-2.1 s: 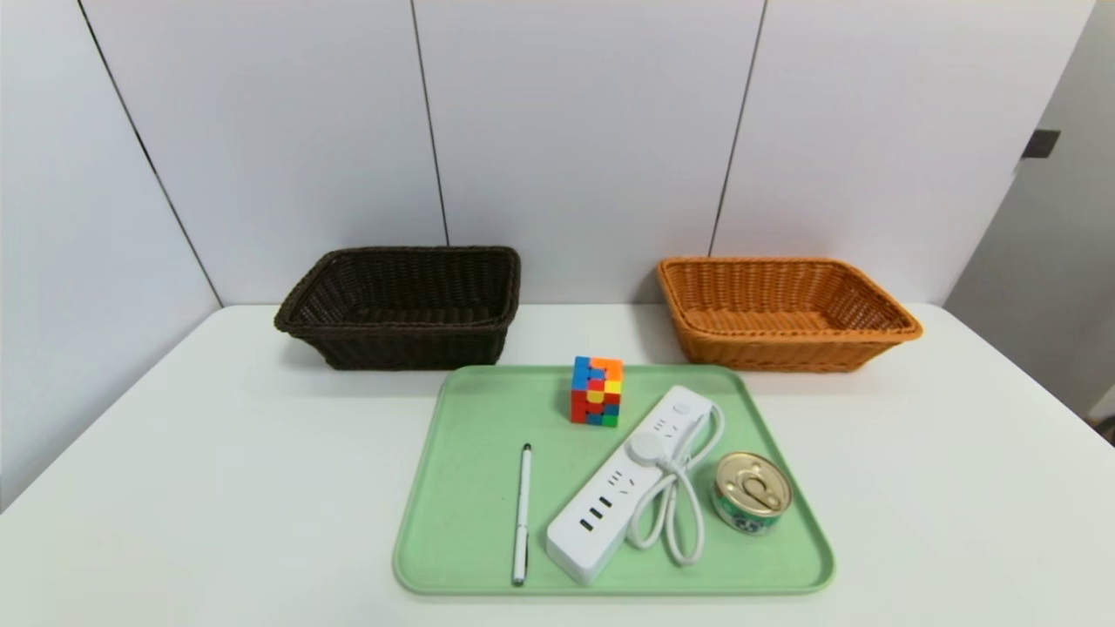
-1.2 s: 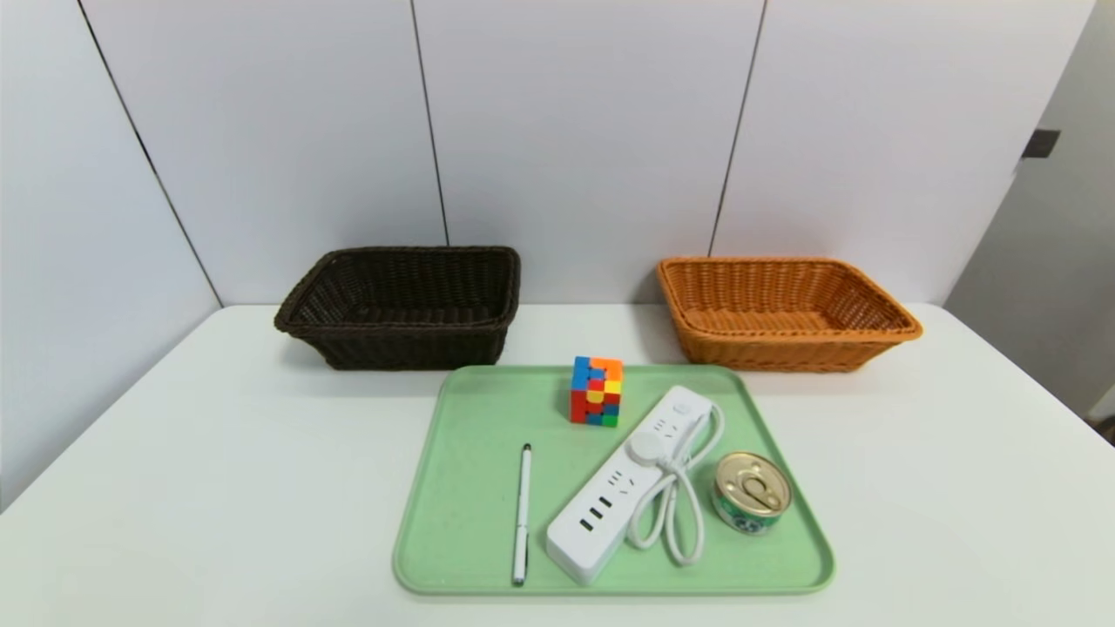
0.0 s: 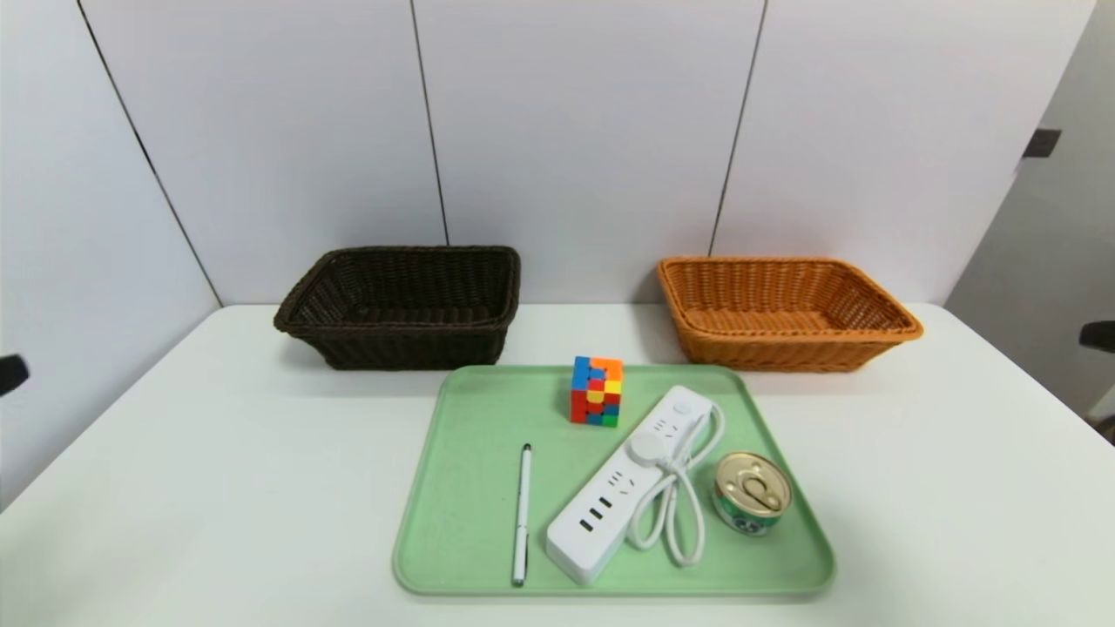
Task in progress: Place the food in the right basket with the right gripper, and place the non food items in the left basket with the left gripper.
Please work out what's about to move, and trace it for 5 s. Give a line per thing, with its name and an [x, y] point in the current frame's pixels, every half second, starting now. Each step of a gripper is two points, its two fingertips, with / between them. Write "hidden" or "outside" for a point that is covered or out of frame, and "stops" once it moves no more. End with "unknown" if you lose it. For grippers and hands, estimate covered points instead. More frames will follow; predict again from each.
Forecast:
small green tin can: [751, 493] [751, 493] [751, 493] [751, 493] [751, 493] [751, 493] [751, 493] [751, 493] [752, 493] [754, 493] [761, 460]
robot's left gripper: outside/[8, 366] [121, 342]/[221, 338] [256, 377]/[351, 384] [283, 392]/[381, 403] [305, 383]/[401, 394] [308, 388]/[403, 399] [305, 388]/[400, 399] stops
robot's right gripper: [1078, 341]/outside [963, 427]/[1062, 453] [858, 464]/[960, 453] [772, 460]/[875, 441] [730, 486]/[825, 463] [710, 488]/[802, 467] [706, 493]/[799, 475] [702, 498]/[795, 482] [700, 499]/[794, 485] [718, 499]/[785, 489] [724, 498]/[784, 489]

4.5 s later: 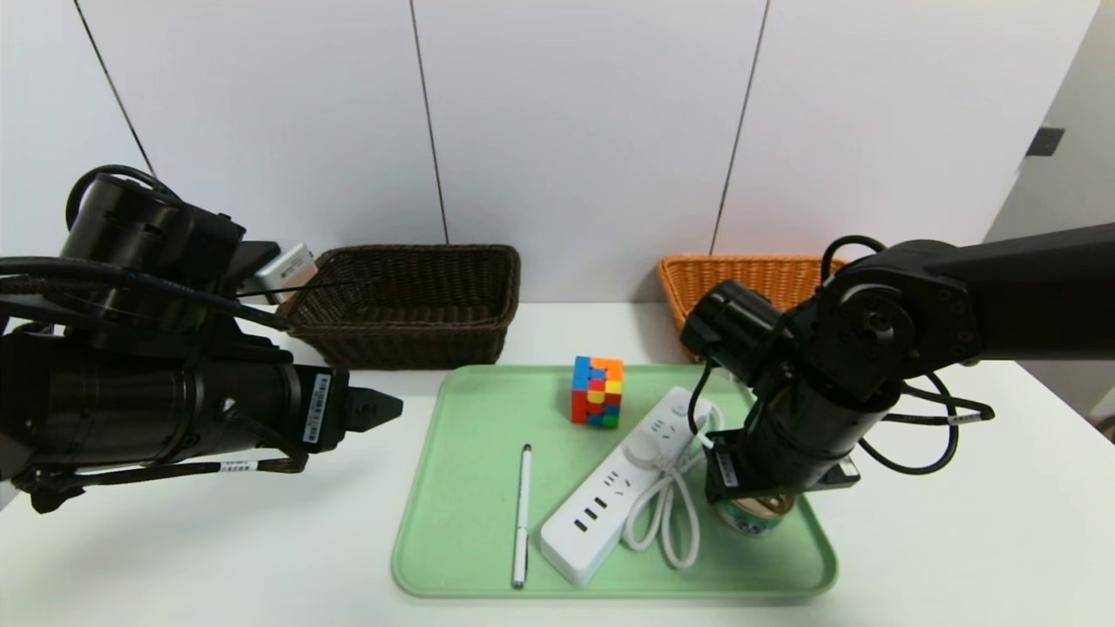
small green tin can: [754, 493] [762, 457] [769, 422] [774, 378] [769, 300] [760, 256] [750, 278] [742, 294] [732, 308] stops
robot's left gripper: [299, 394]/[396, 405] [300, 396]/[396, 406] [298, 402]/[394, 414] [294, 413]/[391, 425] [291, 417]/[387, 430] [296, 419]/[392, 432] [309, 417]/[402, 429] [314, 416]/[407, 428] [317, 410]/[411, 416] [318, 385]/[412, 389] [376, 365]/[476, 373]
robot's right gripper: [719, 499]/[784, 490] [725, 497]/[784, 489] [742, 466]/[804, 461] [742, 360]/[803, 368] [747, 236]/[795, 261] [742, 241]/[781, 266] [737, 270]/[773, 293] [733, 277]/[769, 301] [728, 277]/[777, 307] [746, 223]/[809, 253] [778, 188]/[856, 233]

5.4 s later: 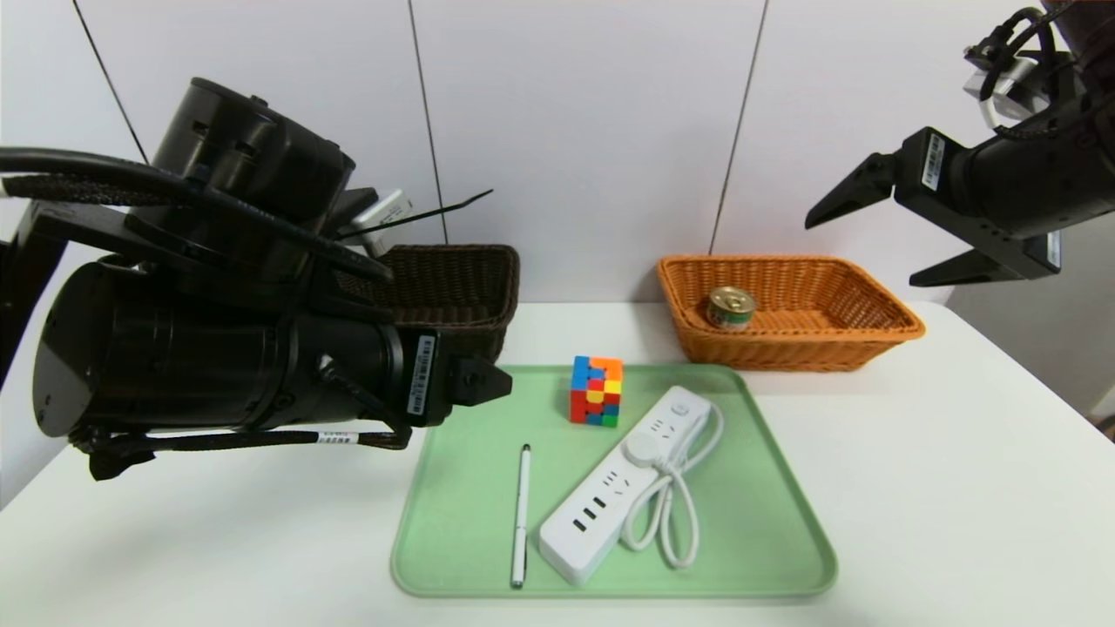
robot's left gripper: [401, 369]/[503, 380] [467, 385]/[573, 391] [542, 348]/[644, 356] [541, 351]/[638, 358] [559, 362]/[650, 372] [561, 368]/[650, 372] [564, 376]/[650, 381] [555, 375]/[637, 384] [550, 374]/[630, 383] [552, 376]/[629, 385] [570, 378]/[614, 382]
robot's right gripper: [814, 226]/[911, 277] [826, 266]/[930, 322] [848, 263]/[953, 326] [859, 279]/[966, 342] [861, 291]/[970, 352] [868, 310]/[980, 370] [879, 327]/[994, 387] [883, 343]/[1000, 403] stops

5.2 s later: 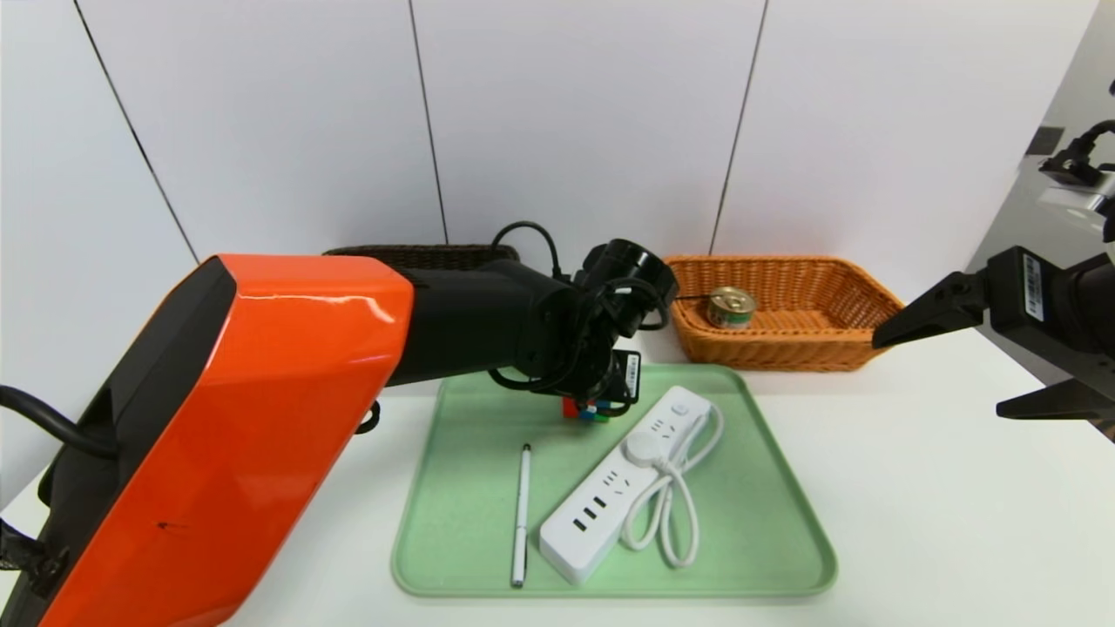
Rubik's cube: [591, 387] [596, 357] [565, 282] [435, 227] [373, 250] [362, 286] [359, 301] stops
robot's left gripper: [571, 375]/[613, 380] [580, 351]/[624, 354] [546, 259]/[595, 261] [404, 213]/[446, 209] [355, 246]/[393, 244] [340, 282]/[375, 282] [346, 299]/[379, 299] [343, 294]/[390, 294] [369, 219]/[435, 222] [493, 281]/[584, 265] [562, 393]/[672, 395]
robot's right gripper: [882, 347]/[999, 406] [879, 355]/[997, 414] [879, 353]/[996, 412] [873, 337]/[986, 397] [870, 342]/[984, 401] [873, 360]/[989, 418] [867, 366]/[983, 422] [864, 367]/[980, 424] [863, 367]/[978, 425] [865, 362]/[979, 420] [870, 346]/[982, 399]

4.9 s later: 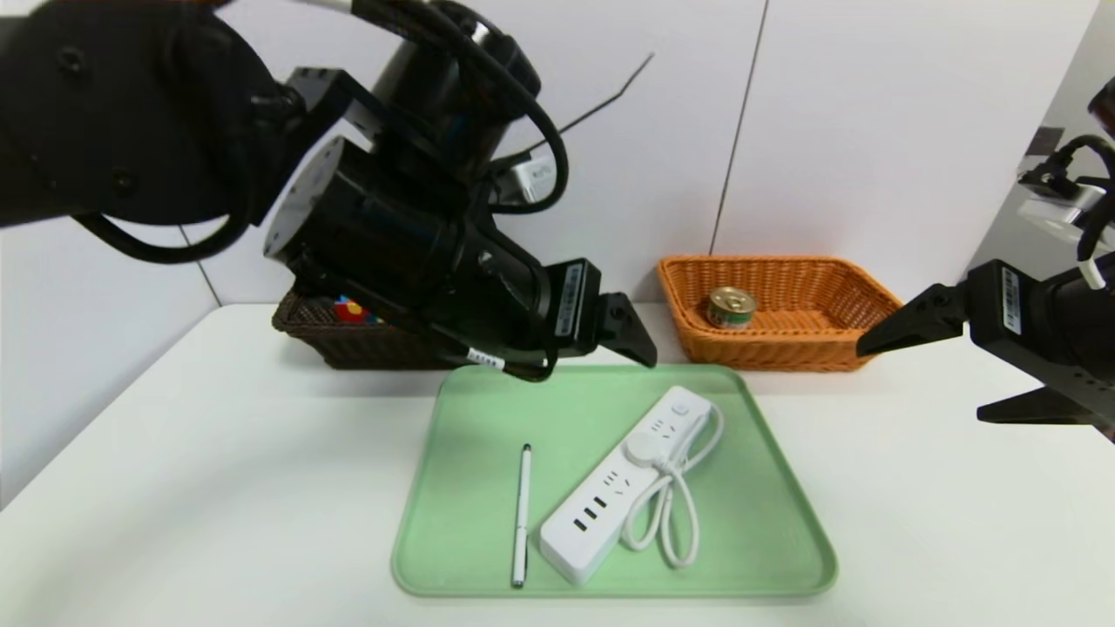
robot's left gripper: [543, 359]/[650, 353] [611, 426]/[735, 420] [641, 454]/[770, 446] [648, 478]/[767, 478] [662, 486]/[781, 485] [652, 494]/[762, 493] [649, 503]/[756, 502] [652, 509]/[762, 515] [656, 511]/[768, 520] [662, 515]/[774, 531] [663, 513]/[775, 539]
robot's right gripper: [868, 354]/[981, 410] [862, 339]/[972, 391] [859, 345]/[969, 397] [865, 355]/[977, 407] [869, 355]/[982, 407] [873, 362]/[986, 415] [875, 362]/[989, 415] [875, 365]/[990, 418] [877, 368]/[991, 421] [881, 372]/[996, 426] [888, 376]/[1004, 431]

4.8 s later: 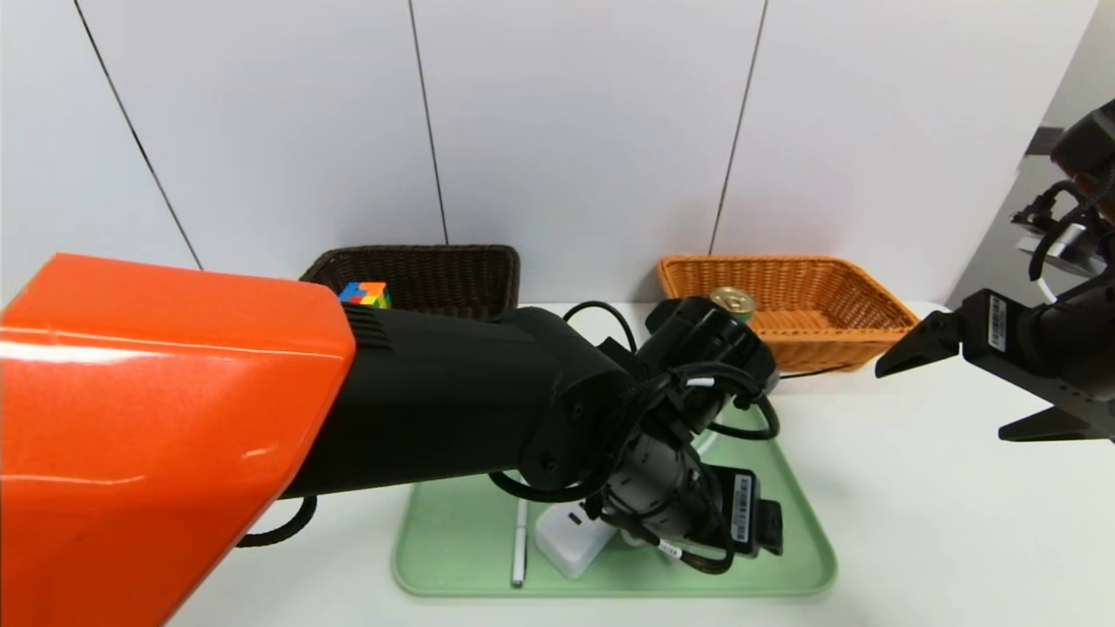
robot's left gripper: [659, 514]/[769, 536] [675, 508]/[792, 535] [664, 512]/[778, 547] [650, 505]/[760, 545] [655, 513]/[767, 557] [659, 509]/[770, 553] [651, 502]/[759, 548] [650, 504]/[757, 551] [651, 501]/[756, 546] [644, 494]/[745, 537] [665, 502]/[725, 527]
robot's right gripper: [884, 376]/[1000, 430] [890, 382]/[1007, 437] [890, 383]/[1006, 438] [889, 384]/[1005, 439] [889, 387]/[1006, 441] [891, 393]/[1008, 447] [892, 396]/[1010, 450] [895, 395]/[1013, 450] [903, 400]/[1023, 455] [911, 411]/[1032, 468] [912, 413]/[1034, 470]

